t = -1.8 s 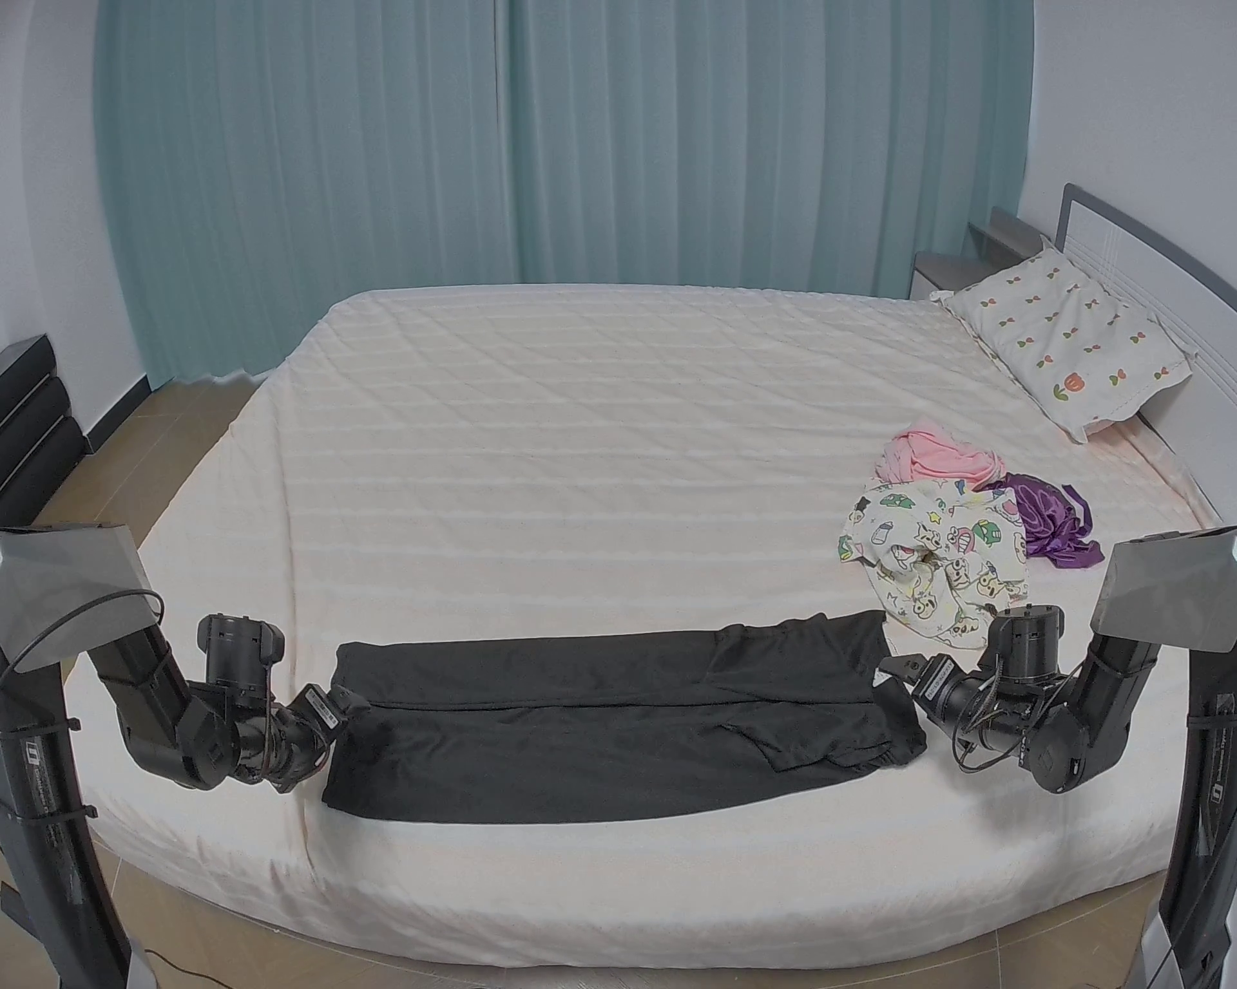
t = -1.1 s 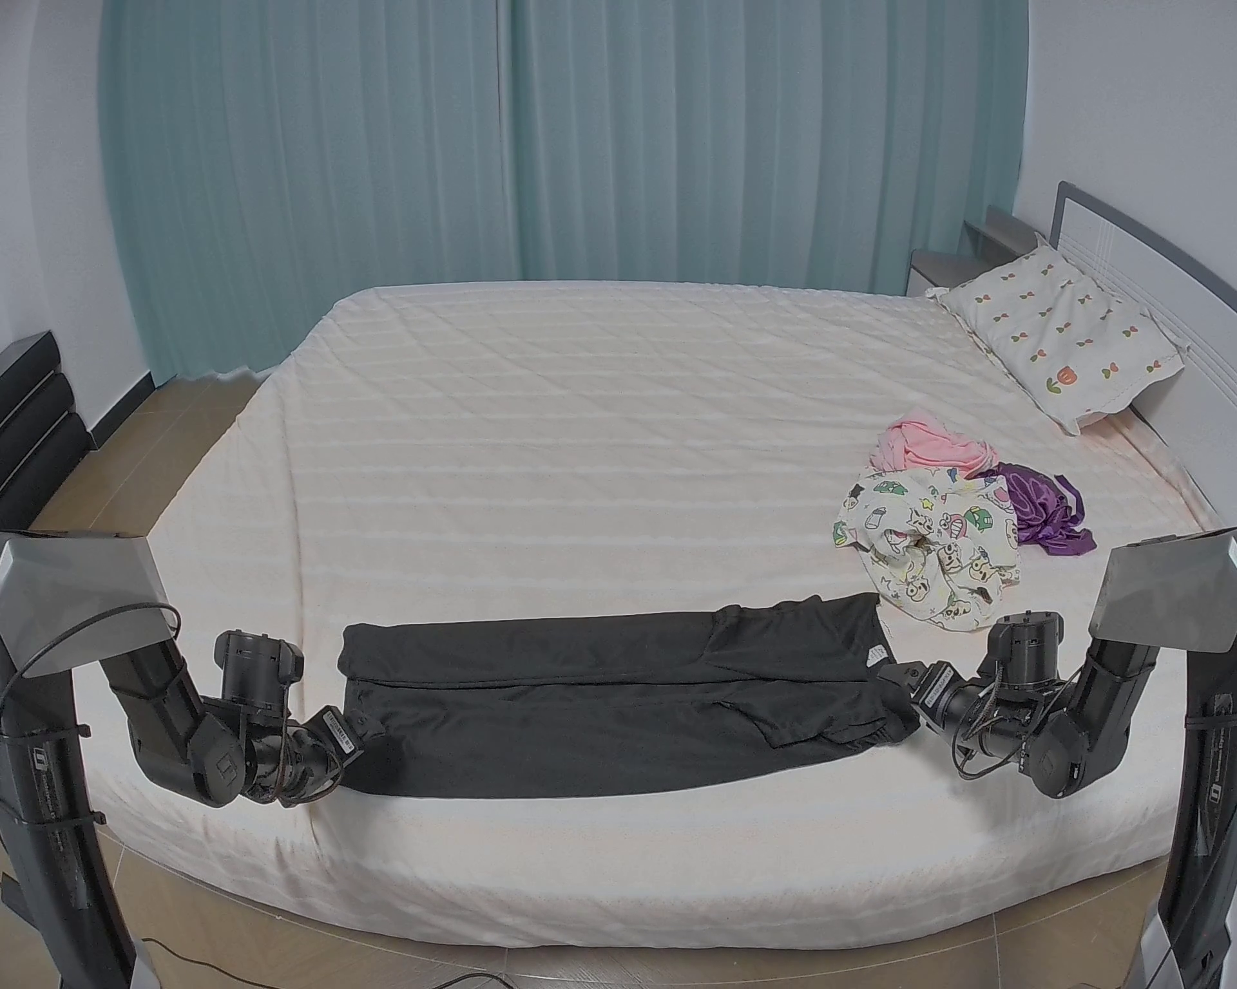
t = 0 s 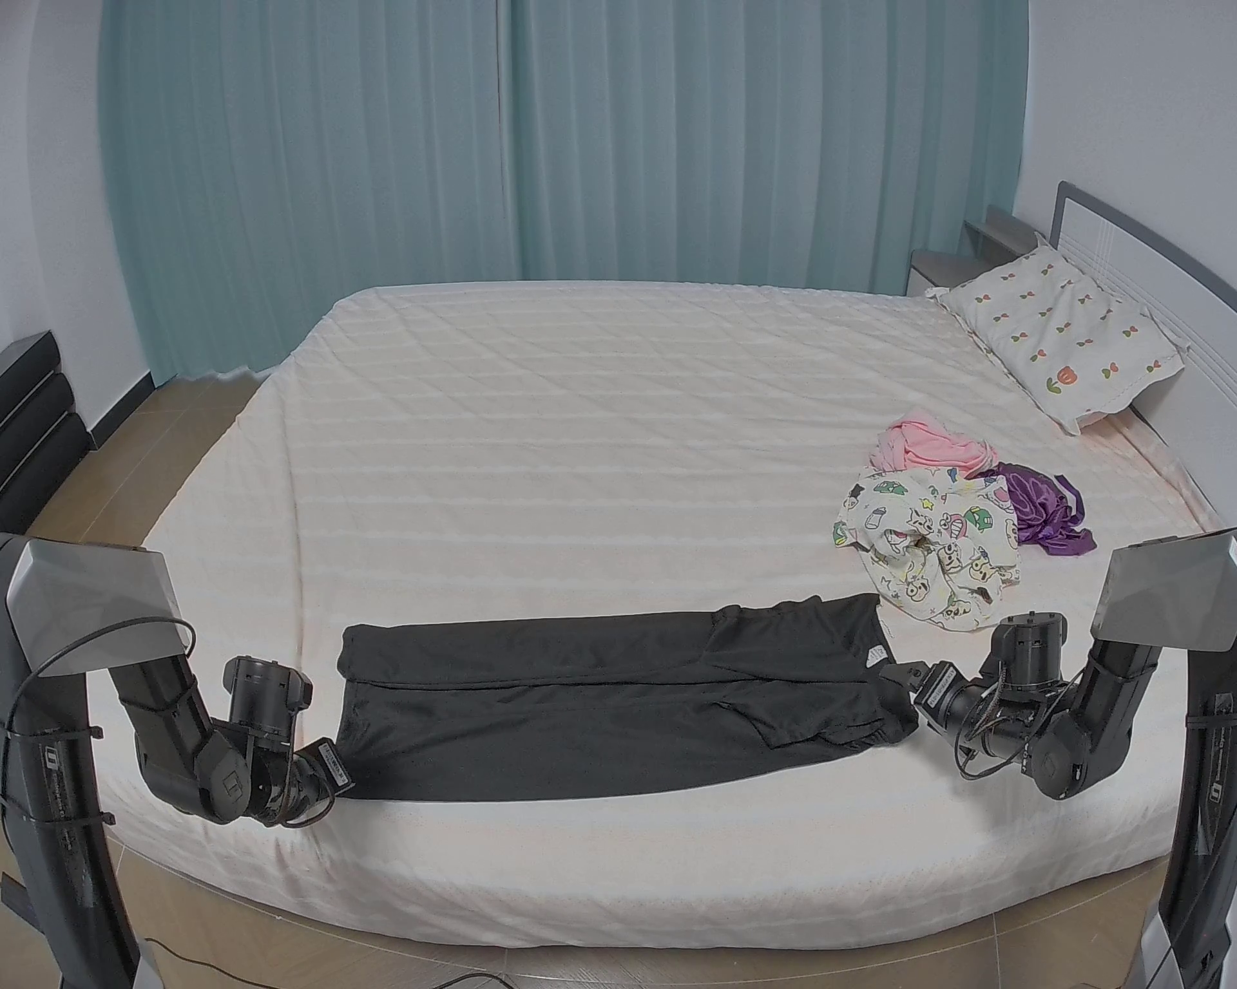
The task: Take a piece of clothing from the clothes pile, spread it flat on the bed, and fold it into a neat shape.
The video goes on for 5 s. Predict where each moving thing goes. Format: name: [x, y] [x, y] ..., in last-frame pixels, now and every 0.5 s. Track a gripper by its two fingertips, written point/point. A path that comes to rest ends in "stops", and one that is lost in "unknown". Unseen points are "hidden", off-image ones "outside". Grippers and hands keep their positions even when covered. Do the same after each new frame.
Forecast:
black shirt: [622, 703] [622, 703] [622, 709] [621, 723] [619, 754] stops
robot's left gripper: [308, 791]/[341, 774] [294, 736]/[357, 689] [315, 678]/[375, 636] [315, 683]/[369, 631] [313, 705]/[373, 666] [317, 728]/[375, 691] [316, 723]/[370, 682] [316, 725]/[370, 684] [316, 724]/[370, 683] [316, 722]/[371, 681] [315, 724]/[380, 703]
robot's right gripper: [886, 671]/[931, 719] [886, 671]/[931, 719] [884, 673]/[929, 721] [881, 679]/[927, 726] [887, 675]/[932, 723] [881, 646]/[925, 694] [801, 620]/[857, 655] [803, 651]/[835, 667] [834, 662]/[838, 664] [832, 644]/[888, 681] [878, 658]/[923, 709]

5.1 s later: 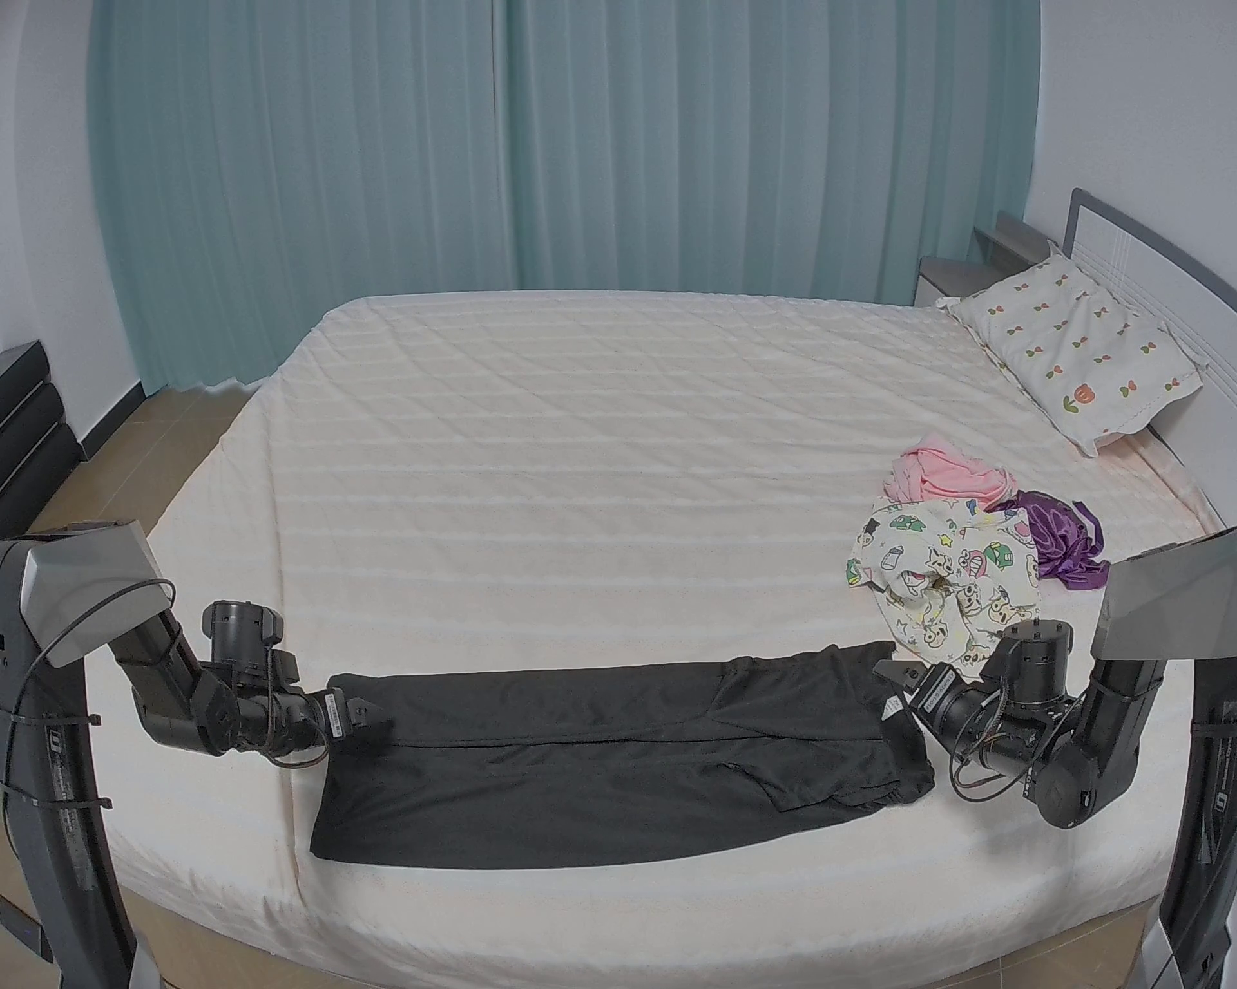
robot's left gripper: [315, 731]/[382, 715] [331, 742]/[401, 730] [317, 731]/[391, 726] [330, 740]/[404, 735] [330, 744]/[401, 738] [338, 738]/[406, 725] [342, 733]/[412, 723] [347, 740]/[418, 732] [317, 736]/[384, 723] [265, 738]/[328, 720] [251, 715]/[311, 690]
robot's right gripper: [880, 665]/[925, 715] [880, 677]/[924, 727] [879, 680]/[923, 730] [879, 681]/[923, 731] [879, 681]/[923, 731] [879, 682]/[923, 732] [880, 683]/[924, 734] stops

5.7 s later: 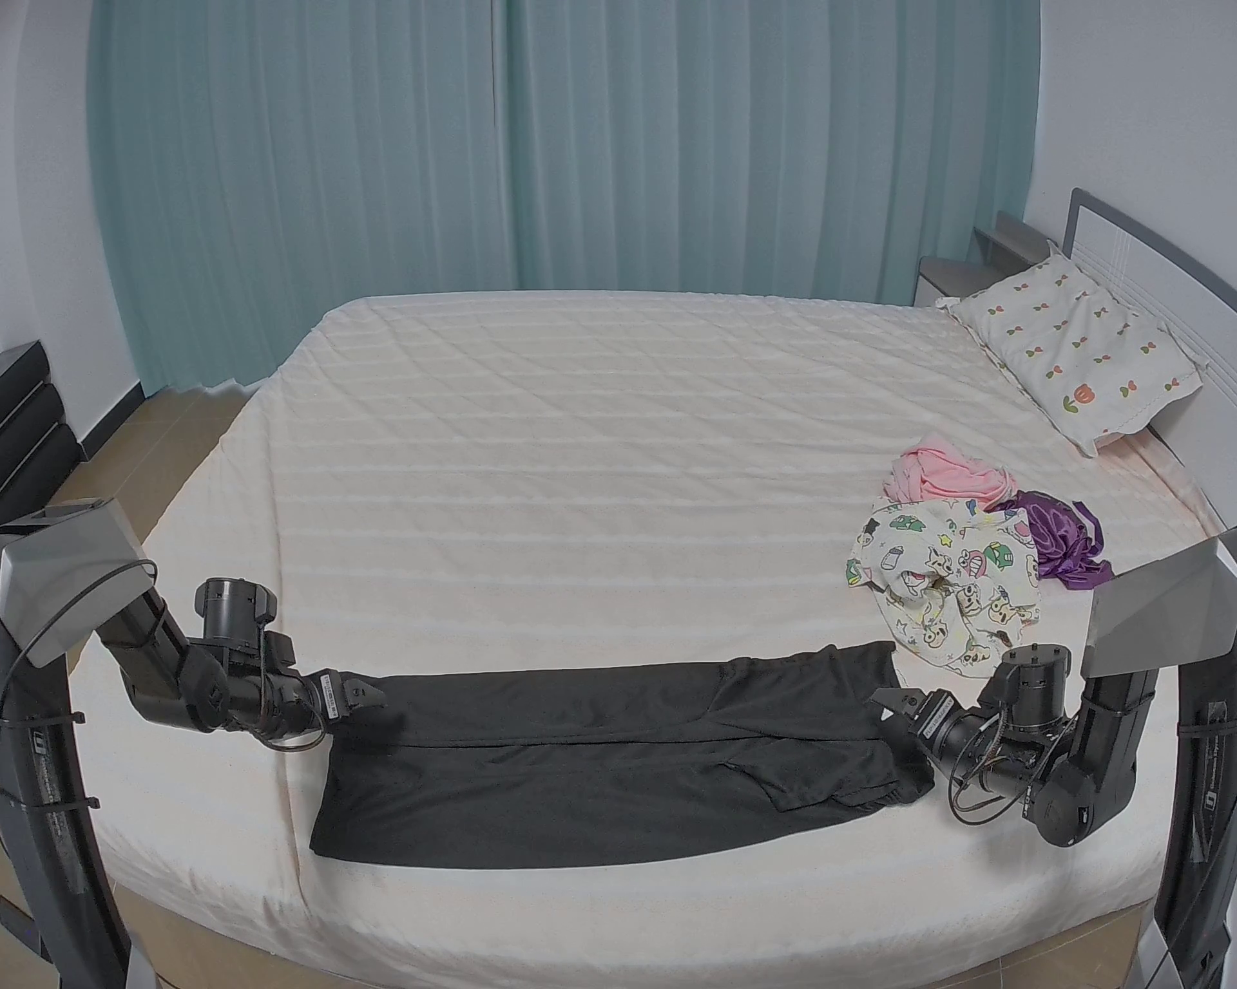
black shirt: [618, 761] [618, 761] [618, 761] [618, 761] [618, 761] [618, 761] [618, 761] [618, 761] [618, 761] [616, 761] [592, 759]
robot's left gripper: [315, 721]/[381, 700] [331, 730]/[397, 712] [341, 735]/[408, 722] [359, 737]/[364, 737] [344, 728]/[356, 727] [325, 727]/[394, 719] [348, 750]/[420, 747] [354, 745]/[428, 745] [353, 749]/[424, 747] [373, 747]/[378, 747] [334, 731]/[339, 730]

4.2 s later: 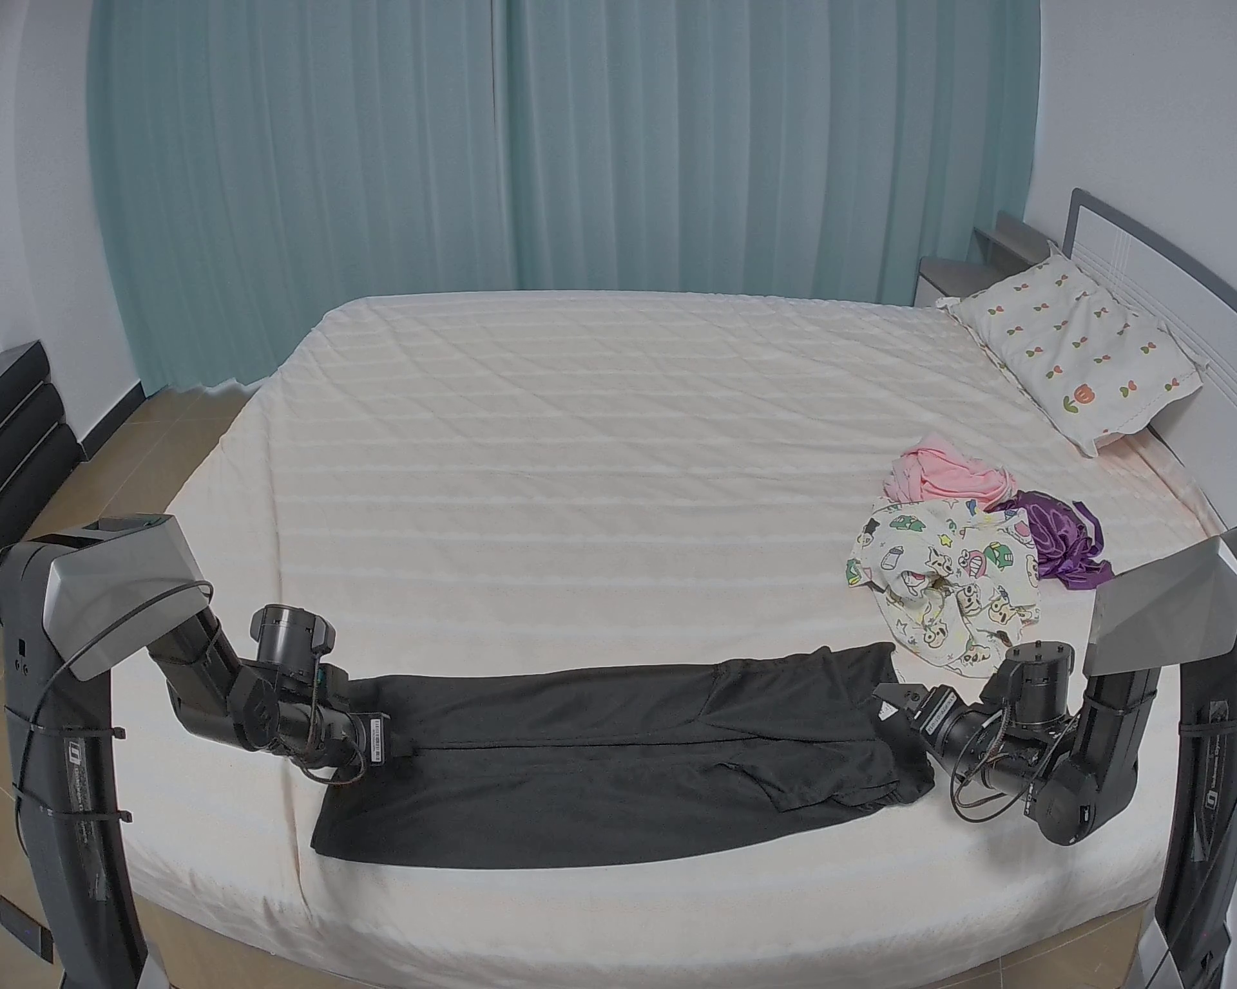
black shirt: [618, 761] [615, 761] [578, 758] [552, 757] [548, 757] [548, 756] [549, 755] [501, 755] [448, 753] stops
robot's left gripper: [366, 750]/[411, 750] [359, 738]/[364, 737] [314, 724]/[319, 723] [288, 722]/[293, 720] [250, 706]/[254, 704] [335, 701]/[341, 699] [406, 689]/[412, 687] [474, 694]/[481, 692] [523, 693]/[529, 691] [530, 696]/[563, 682] [500, 687]/[579, 634]

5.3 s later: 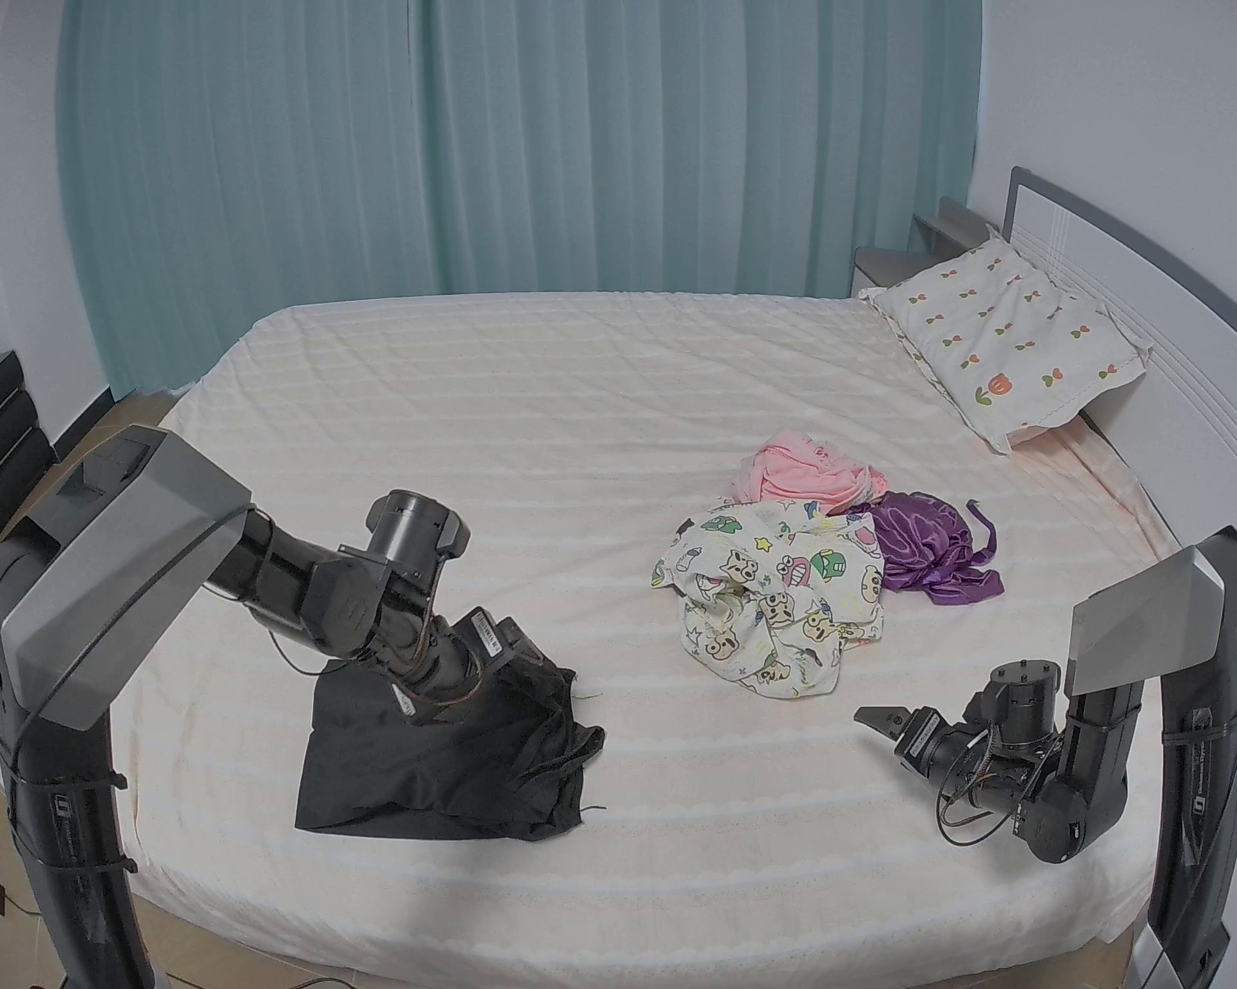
black shirt: [448, 749] [458, 739] [498, 734] [583, 738] [639, 747] [654, 751] [656, 750] [661, 748] stops
robot's left gripper: [463, 714]/[538, 659] [424, 732]/[487, 666] [380, 729]/[433, 658] [356, 749]/[407, 680] [348, 753]/[395, 684] stops
robot's right gripper: [861, 712]/[905, 758] [855, 708]/[900, 754] [779, 711]/[842, 744] [700, 708]/[781, 721] [708, 739]/[794, 727] [759, 738]/[844, 731] [792, 748]/[877, 739] [818, 727]/[905, 721] [776, 664]/[860, 671] [705, 667]/[788, 660] [773, 620]/[850, 623]

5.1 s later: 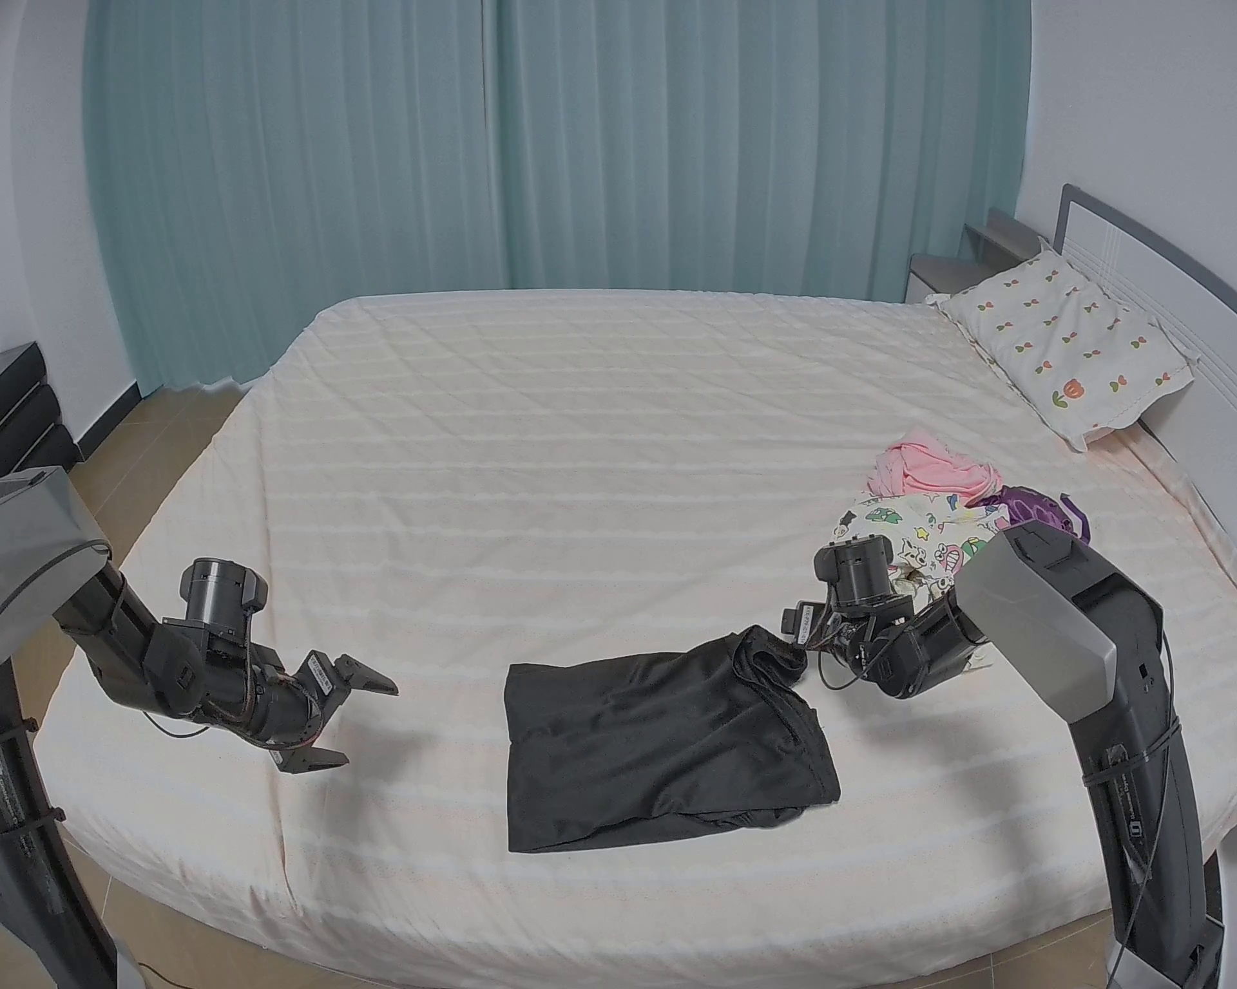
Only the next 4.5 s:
robot's right gripper: [790, 613]/[864, 621] [779, 584]/[844, 615] [730, 646]/[811, 639] [802, 620]/[877, 618] [760, 598]/[828, 620] [747, 622]/[784, 633] [791, 628]/[795, 629] [750, 607]/[813, 638] [778, 620]/[782, 622] [795, 617]/[798, 618]

